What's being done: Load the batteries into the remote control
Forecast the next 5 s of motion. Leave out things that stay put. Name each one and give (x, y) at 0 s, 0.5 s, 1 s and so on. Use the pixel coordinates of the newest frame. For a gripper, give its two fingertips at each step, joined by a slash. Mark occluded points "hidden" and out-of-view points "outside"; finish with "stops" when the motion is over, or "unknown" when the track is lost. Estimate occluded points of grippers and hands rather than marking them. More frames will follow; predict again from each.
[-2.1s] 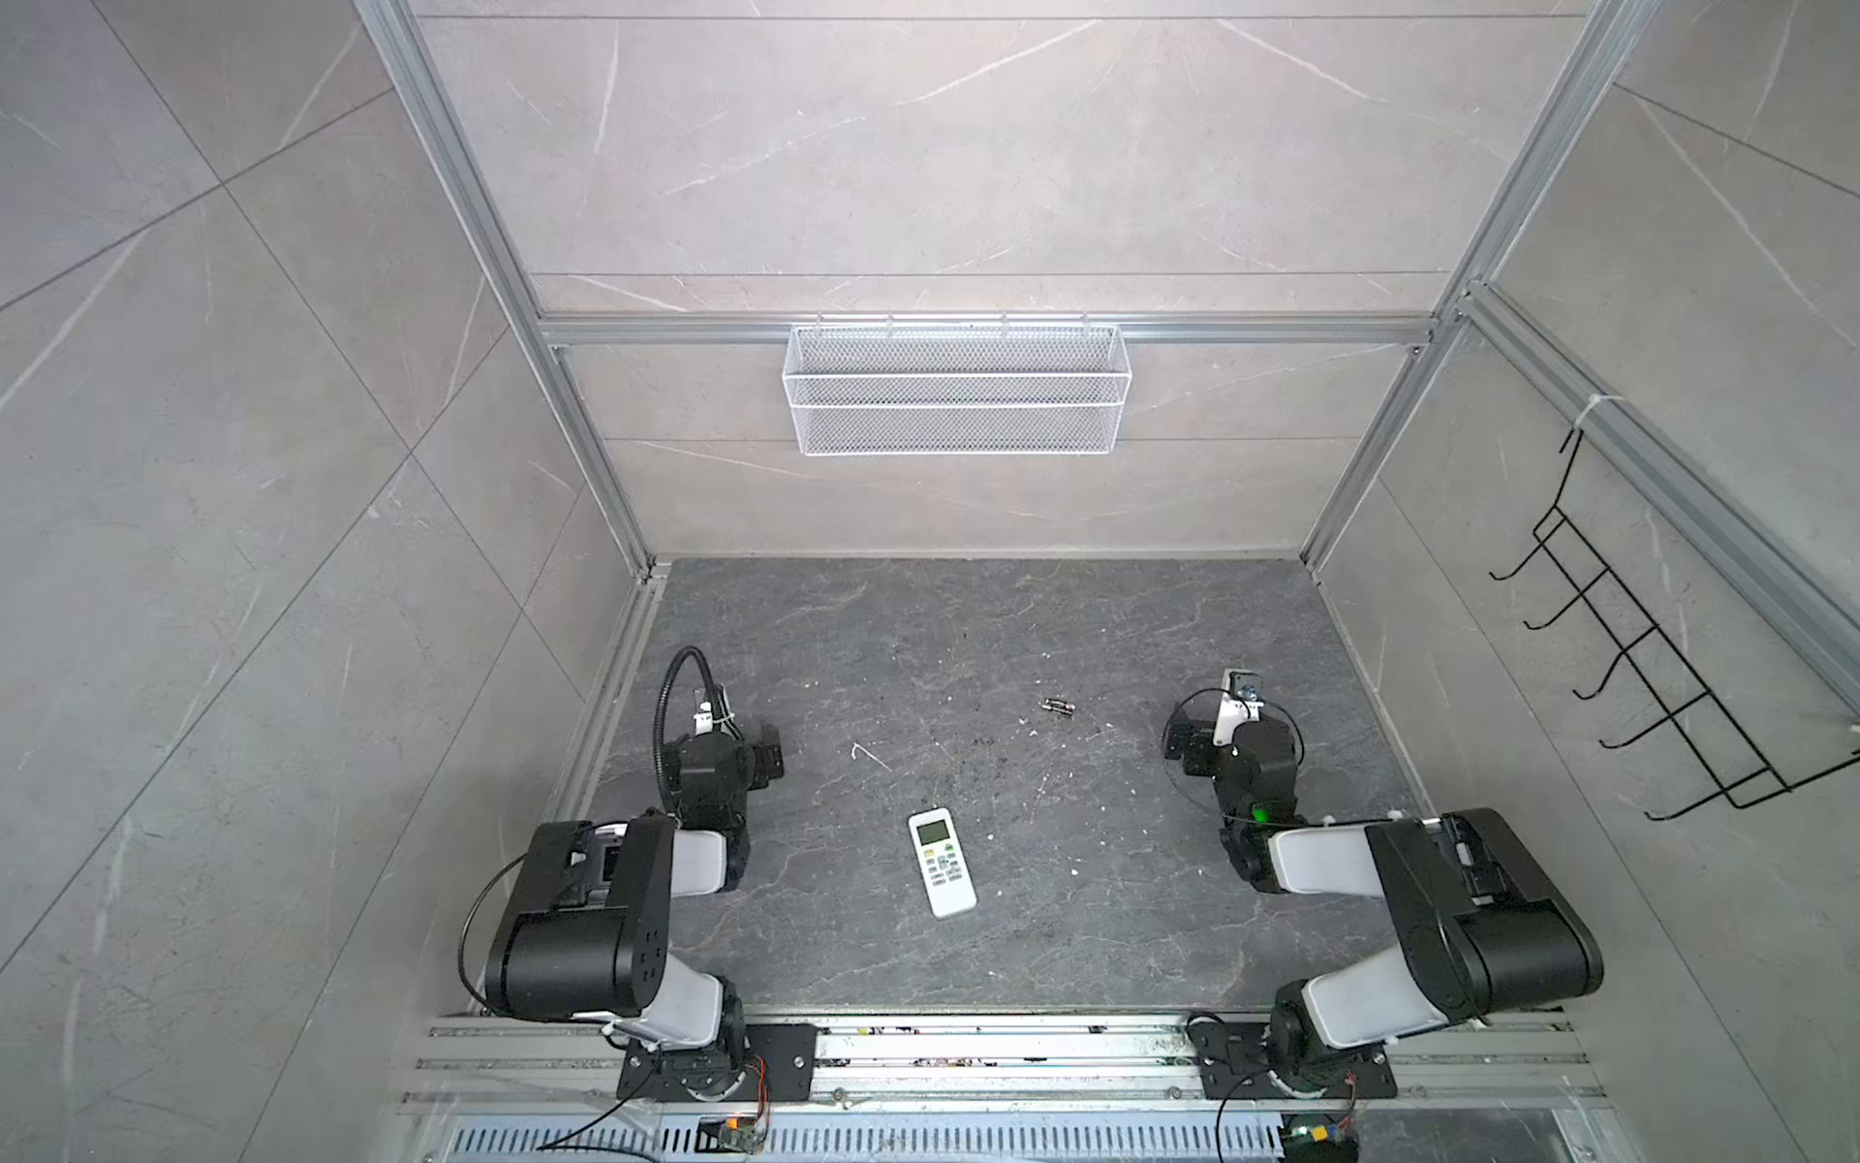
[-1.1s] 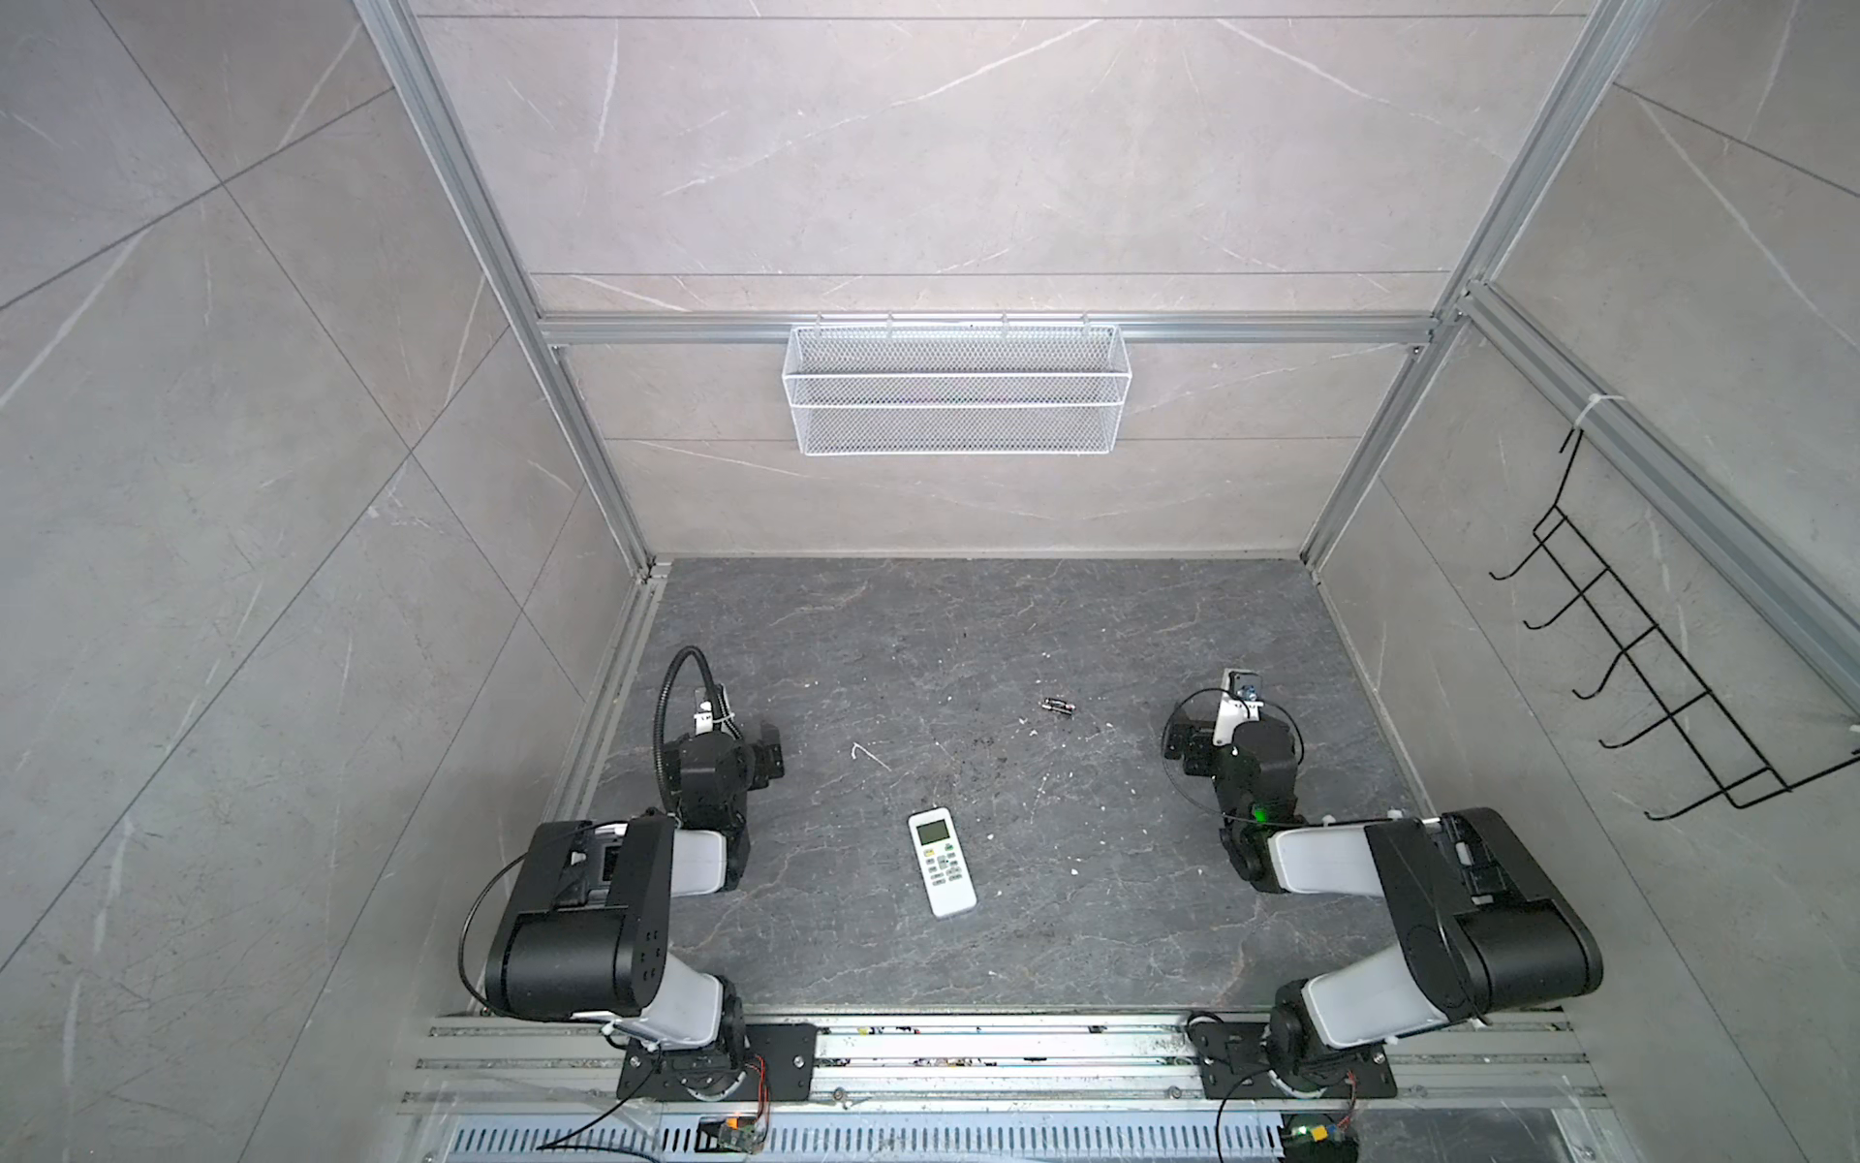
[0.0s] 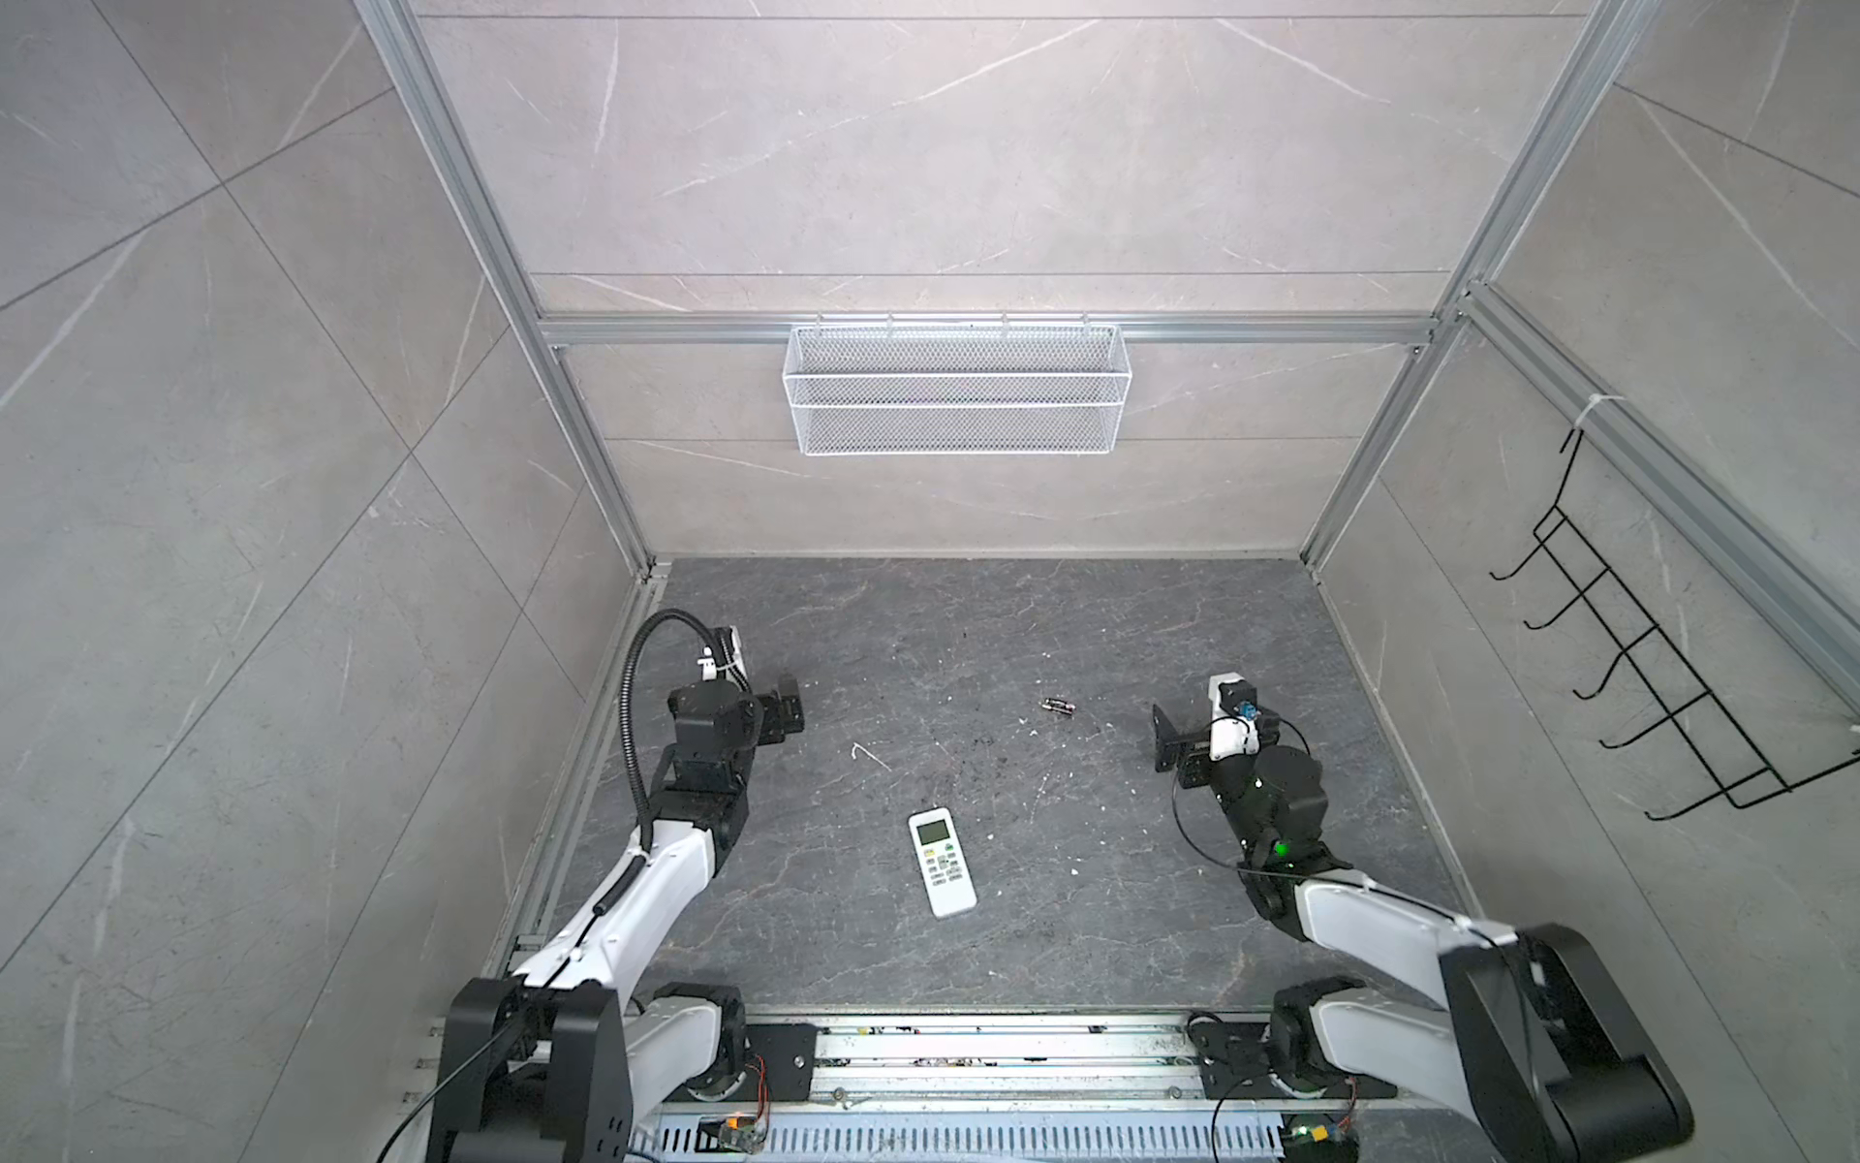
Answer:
white remote control: (942, 861) (942, 861) (942, 861) (942, 861) (942, 861) (942, 861) (942, 861) (942, 861) (934, 869) (915, 779) (946, 720)
robot's left gripper: (707, 686)/(784, 675) (672, 745)/(742, 697) (688, 752)/(751, 701) (772, 792)/(827, 758) (872, 814)/(923, 796) (890, 826)/(954, 806) (903, 837)/(959, 817) (913, 838)/(950, 825) (901, 842)/(940, 829) (890, 758)/(919, 735) (932, 682)/(948, 660)
robot's right gripper: (1155, 709)/(1227, 697) (1220, 618)/(1290, 655) (1176, 671)/(1239, 700) (1101, 745)/(1157, 758) (1091, 748)/(1146, 758) (1092, 745)/(1147, 755) (1089, 747)/(1144, 757) (1089, 749)/(1145, 759) (1088, 738)/(1144, 747) (1058, 708)/(1106, 716) (998, 675)/(1010, 702)

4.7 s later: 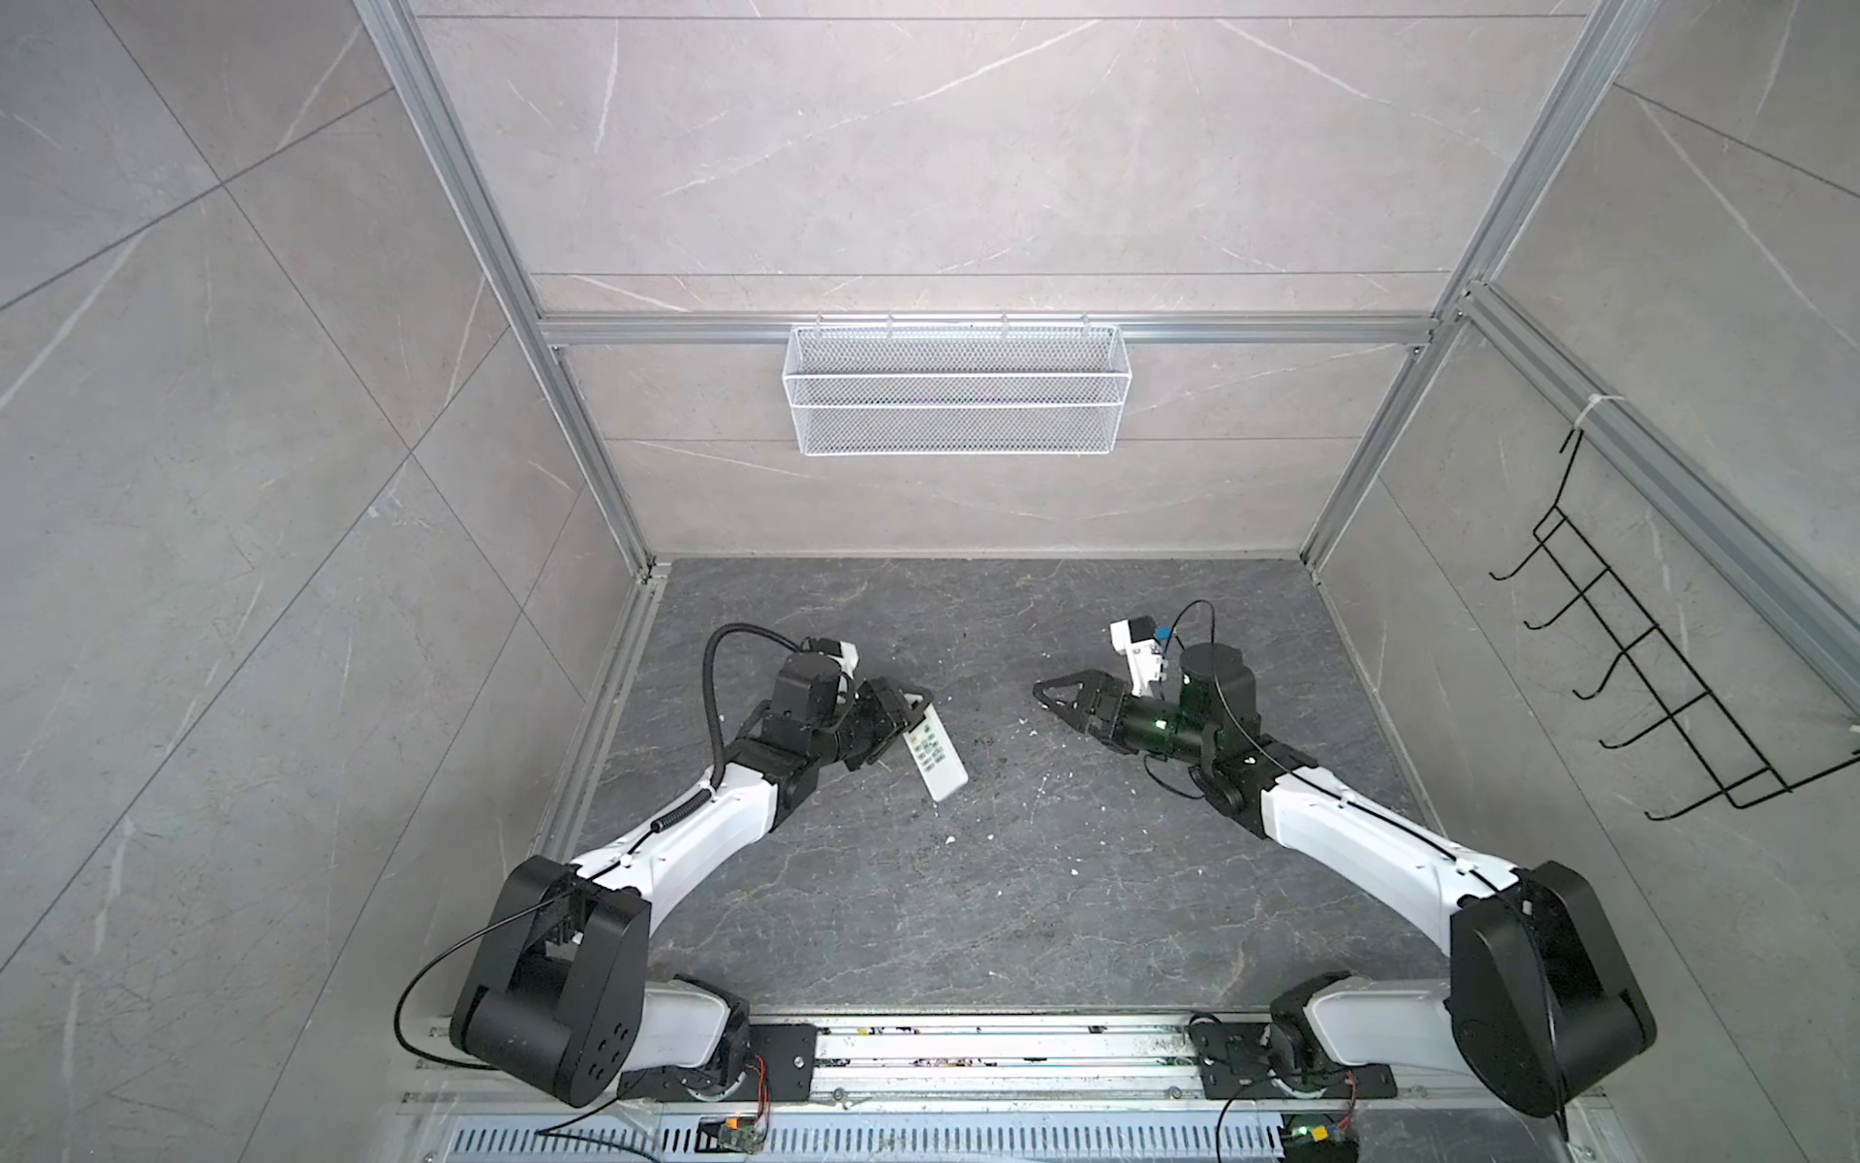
white remote control: (927, 744) (959, 704) (971, 698) (973, 711) (975, 724) (977, 729) (970, 719) (958, 715) (941, 719) (920, 741) (902, 745)
white battery cover: hidden hidden (979, 733) (984, 746) (989, 759) (991, 763) (985, 752) (973, 747) (956, 750) (937, 768) (922, 770)
robot's left gripper: (908, 723)/(930, 700) (941, 671)/(953, 649) (955, 665)/(962, 642) (958, 661)/(963, 639) (916, 664)/(936, 628) (921, 679)/(939, 650) (939, 688)/(956, 663) (943, 689)/(954, 673) (932, 688)/(938, 680) (905, 741)/(911, 734) (887, 722)/(892, 716)
robot's right gripper: (1035, 690)/(1063, 707) (985, 672)/(992, 702) (960, 669)/(960, 697) (954, 676)/(953, 694) (942, 698)/(966, 703) (959, 735)/(992, 727) (949, 723)/(982, 715) (922, 711)/(955, 702) (911, 717)/(949, 706) (909, 719)/(963, 716) (931, 736)/(963, 756)

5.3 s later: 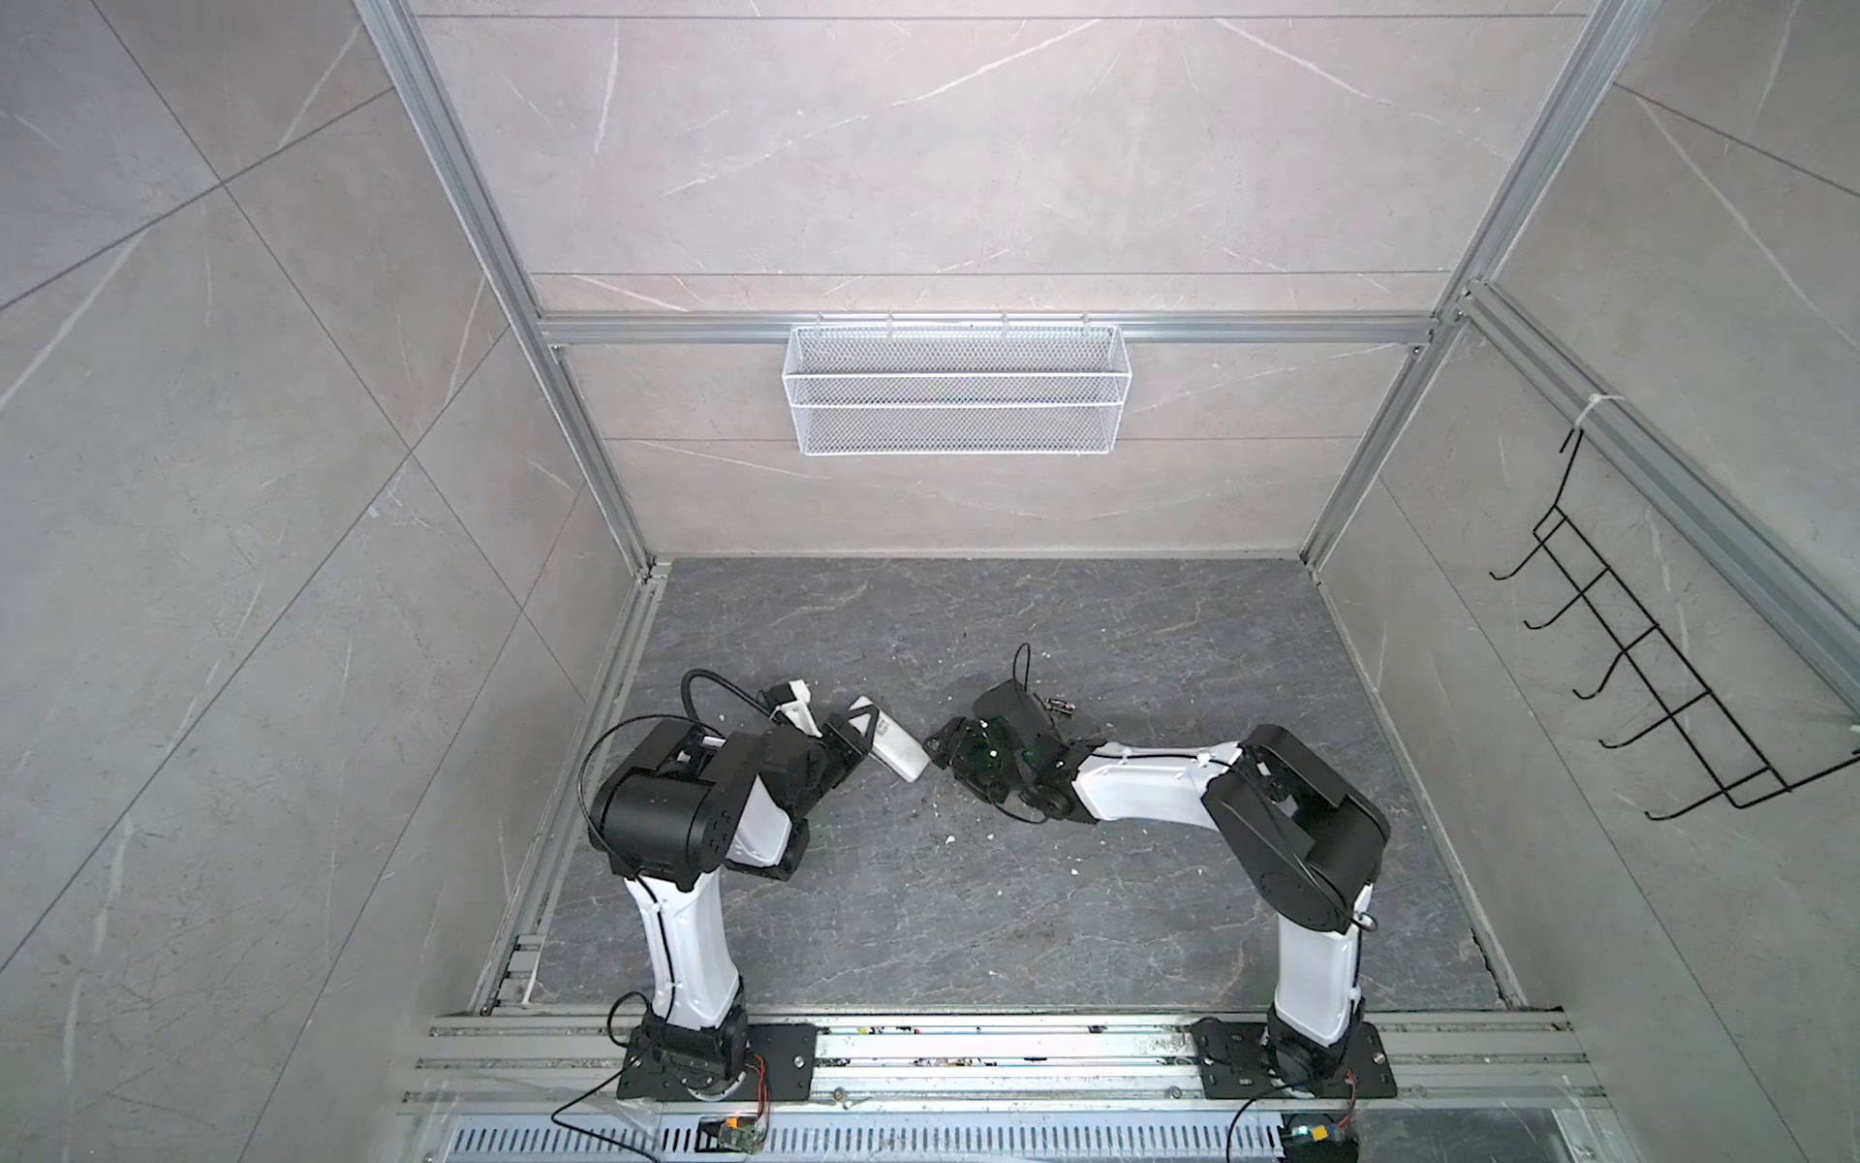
white battery cover: (910, 762) (913, 760) (914, 758) (914, 756) (918, 750) (926, 736) (926, 727) (924, 724) (921, 726) stops
robot's right gripper: (924, 745)/(953, 766) (912, 744)/(933, 768) (908, 749)/(922, 768) (929, 758)/(938, 770) (918, 745)/(939, 774) (914, 735)/(928, 760) (904, 718)/(914, 738) (905, 716)/(911, 726) (905, 716)/(911, 725) (898, 720)/(917, 742) (904, 715)/(921, 737)

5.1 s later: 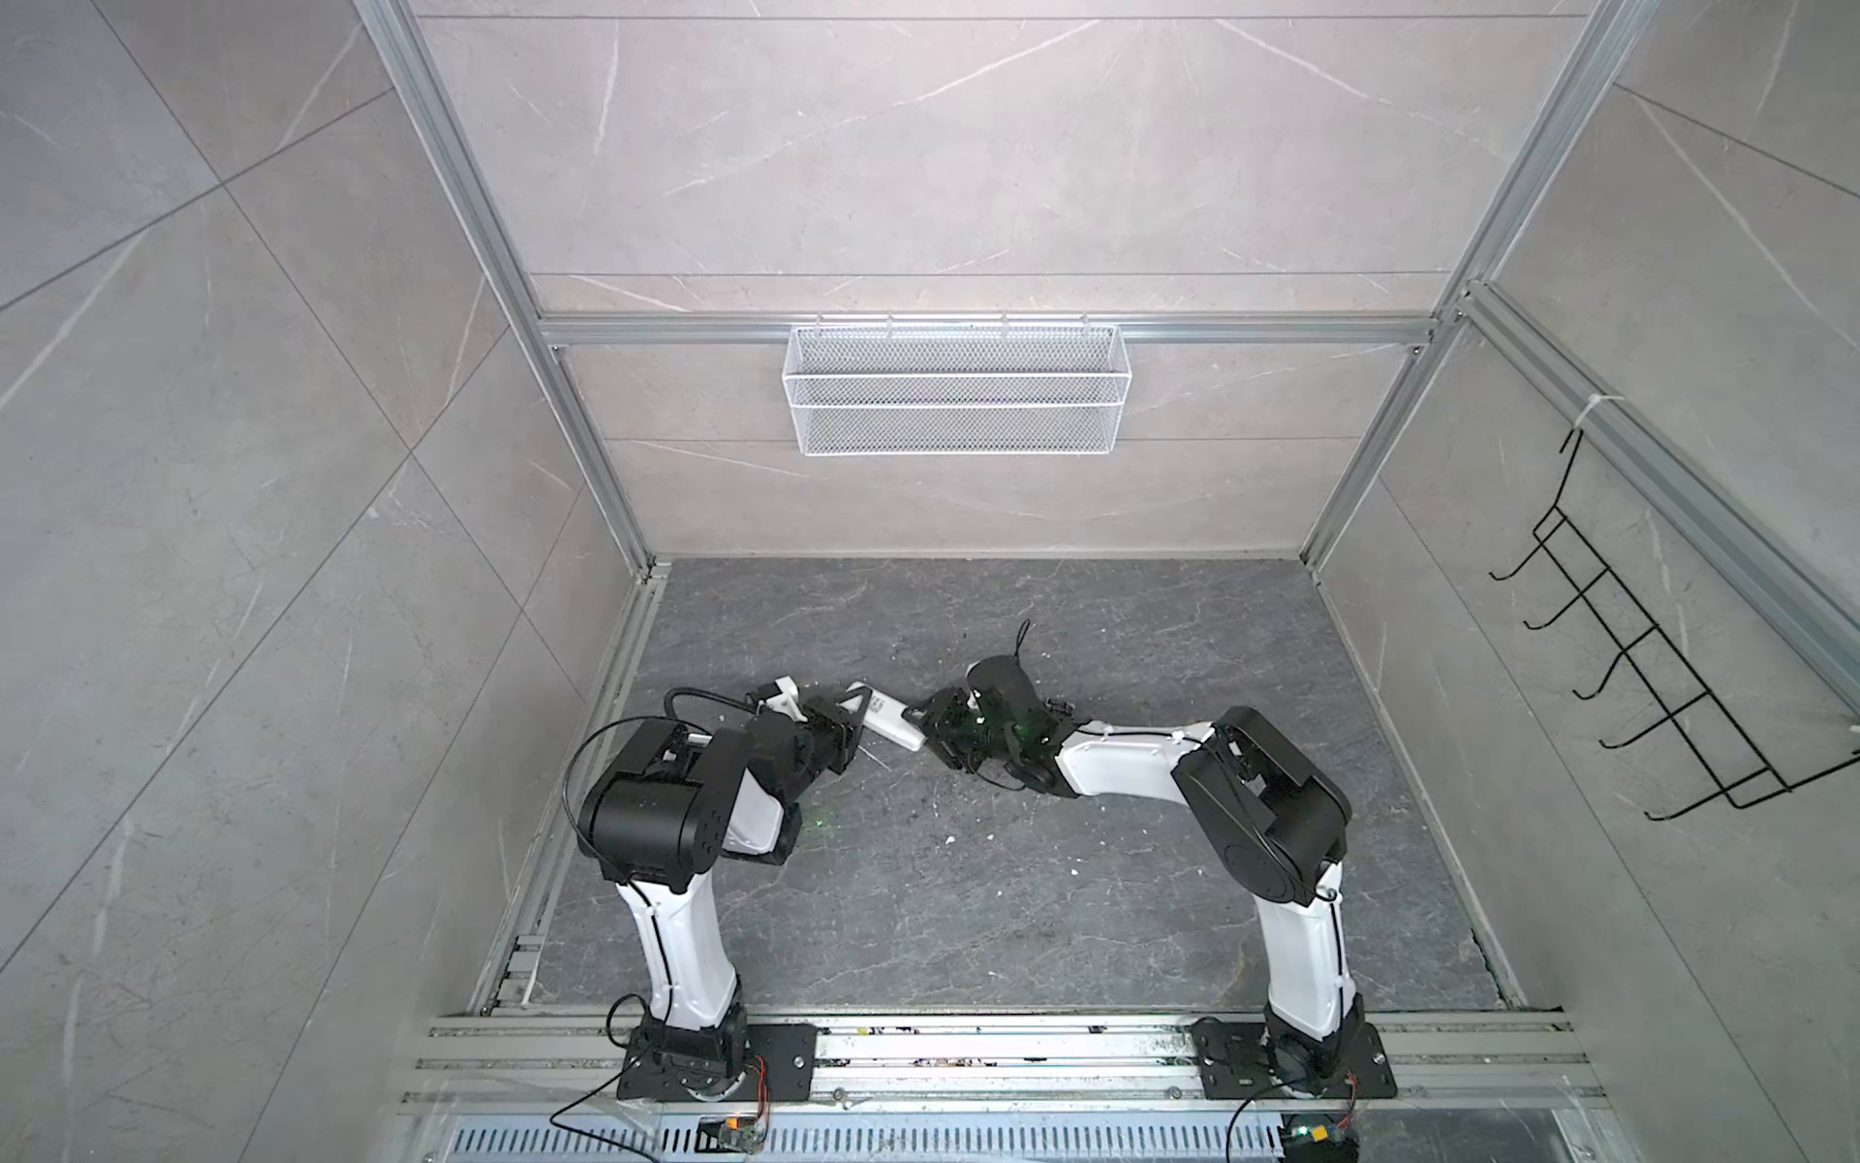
robot's right gripper: (903, 715)/(918, 734) (913, 712)/(923, 724) (923, 714)/(937, 728) (927, 721)/(941, 734) (937, 720)/(957, 738) (927, 721)/(946, 746) (904, 721)/(925, 746) (903, 726)/(928, 748) (907, 730)/(928, 744) (925, 735)/(946, 746) (930, 737)/(955, 750)

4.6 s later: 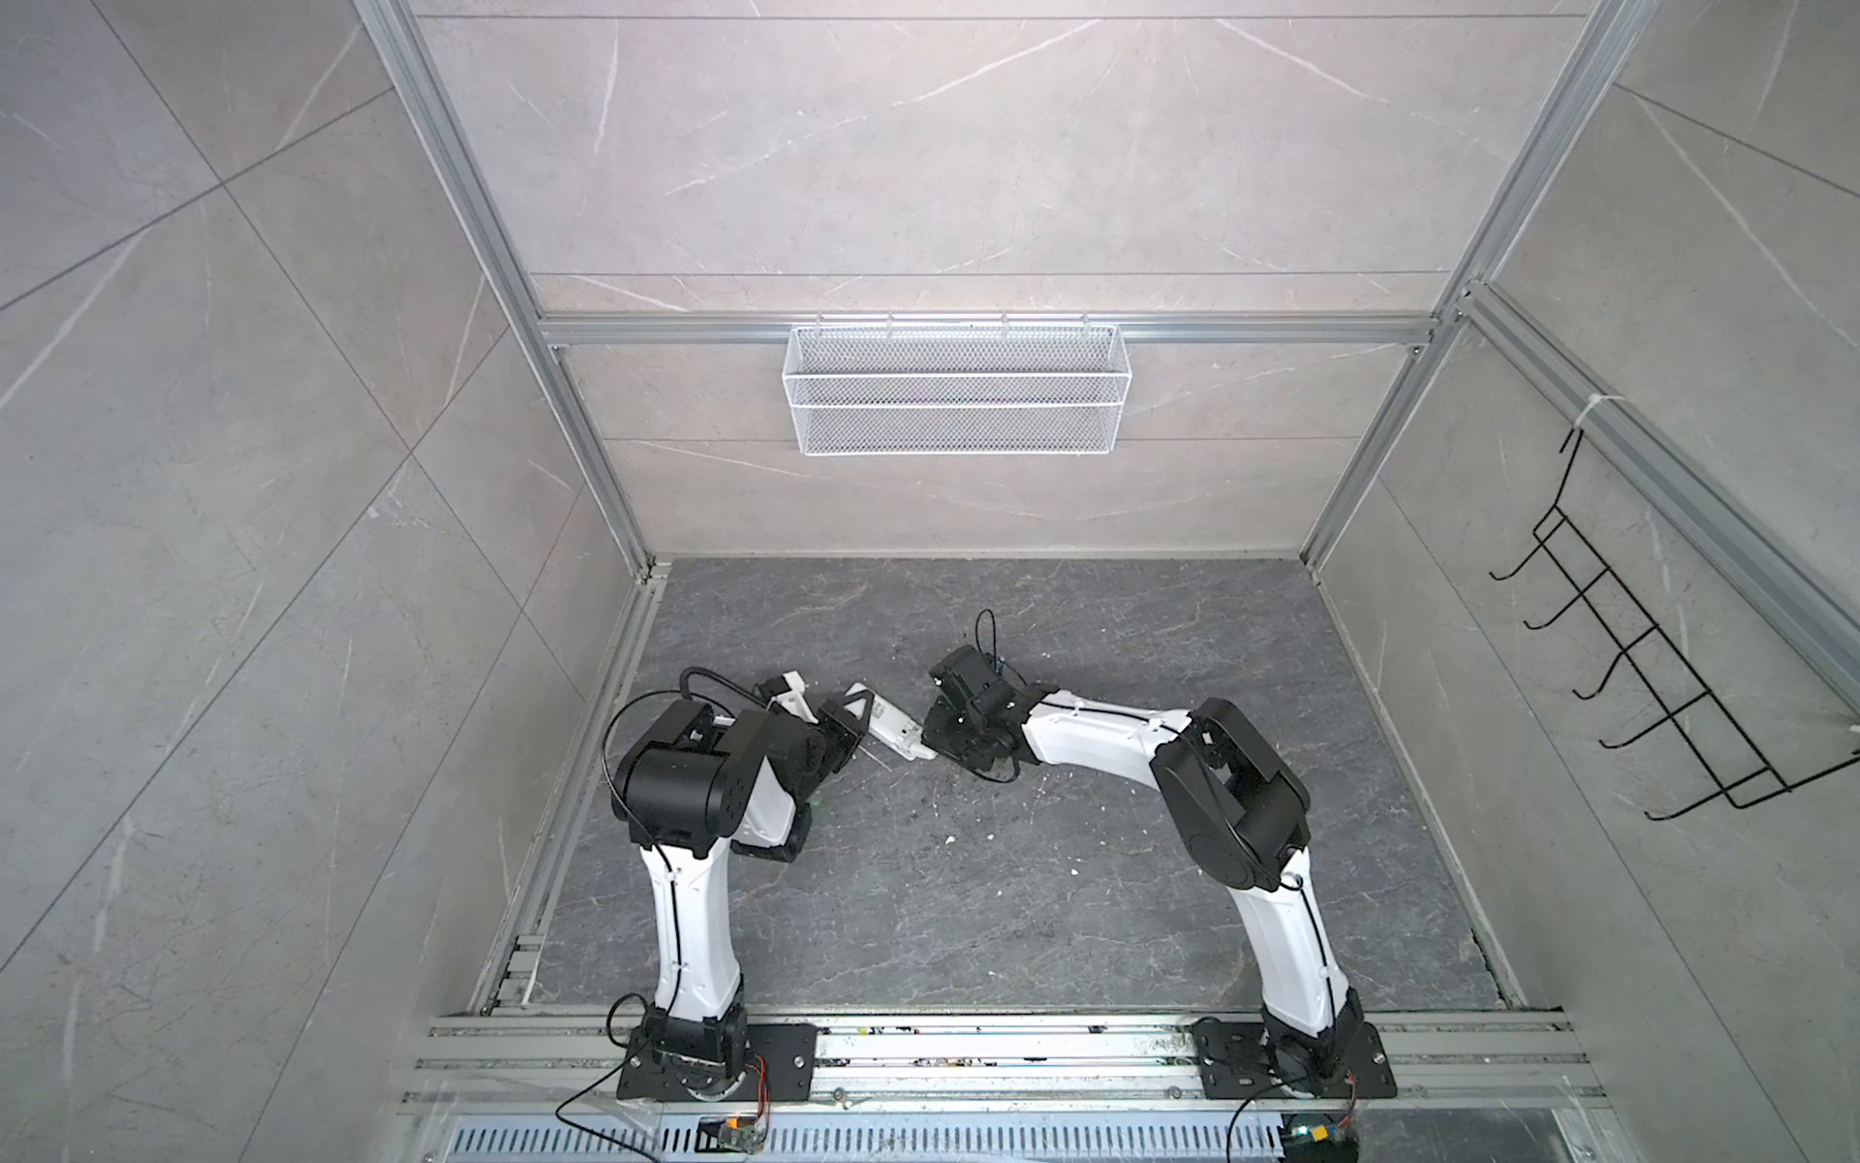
white remote control: (883, 721) (879, 717) (878, 715) (878, 715) (878, 715) (878, 716) (878, 718) (875, 716) (873, 694) (883, 673) (898, 648)
white battery cover: (921, 747) (917, 741) (917, 740) (918, 741) hidden hidden hidden hidden hidden (985, 765) (985, 765)
robot's left gripper: (865, 702)/(869, 695) (861, 695)/(865, 689) (862, 695)/(866, 689) (863, 695)/(867, 689) (863, 695)/(867, 690) (863, 697)/(867, 691) (864, 697)/(868, 691) (862, 695)/(866, 689) (852, 681)/(855, 674) (860, 658)/(861, 651) (881, 634)/(880, 625)
robot's right gripper: (926, 735)/(947, 746) (928, 735)/(954, 747) (916, 733)/(954, 748) (907, 740)/(946, 752) (902, 739)/(937, 748) (902, 739)/(930, 746) (908, 740)/(932, 748) (930, 737)/(952, 745) (973, 763)/(1001, 768) (963, 727)/(1013, 740) (937, 662)/(959, 689)

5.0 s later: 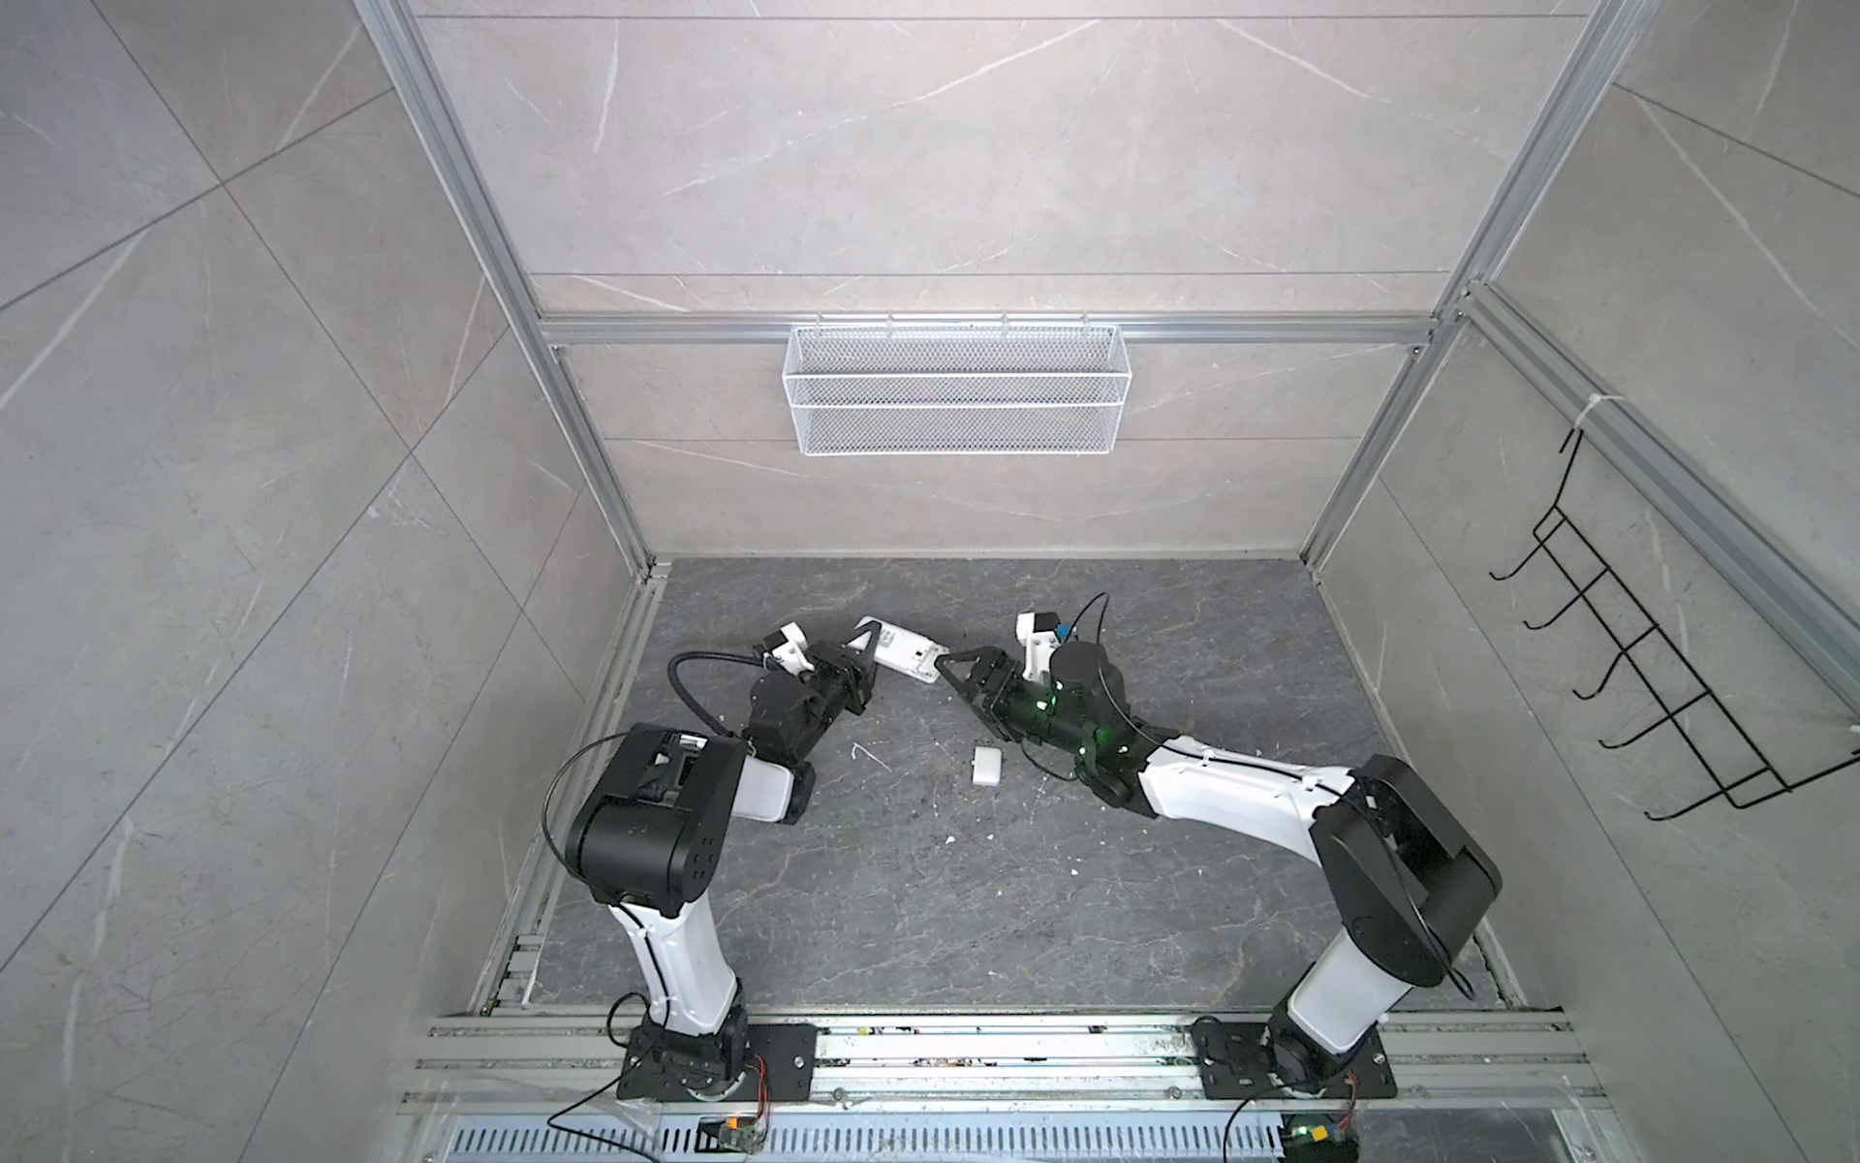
white remote control: (898, 648) (916, 647) (928, 648) (934, 653) (939, 648) (932, 647) (893, 687) (888, 715) (892, 723) stops
robot's left gripper: (881, 634)/(880, 625) (903, 630)/(900, 621) (910, 634)/(909, 623) (912, 642)/(908, 612) (919, 633)/(916, 612) (919, 620)/(917, 611) (874, 670)/(872, 661) (873, 696)/(874, 688) stops
robot's right gripper: (937, 662)/(959, 689) (921, 645)/(934, 674) (926, 643)/(932, 657) (932, 648)/(934, 655) (935, 643)/(938, 650) (931, 634)/(934, 644) (998, 686)/(1020, 699) (1022, 712)/(1045, 714) (1035, 707)/(1057, 705) stops

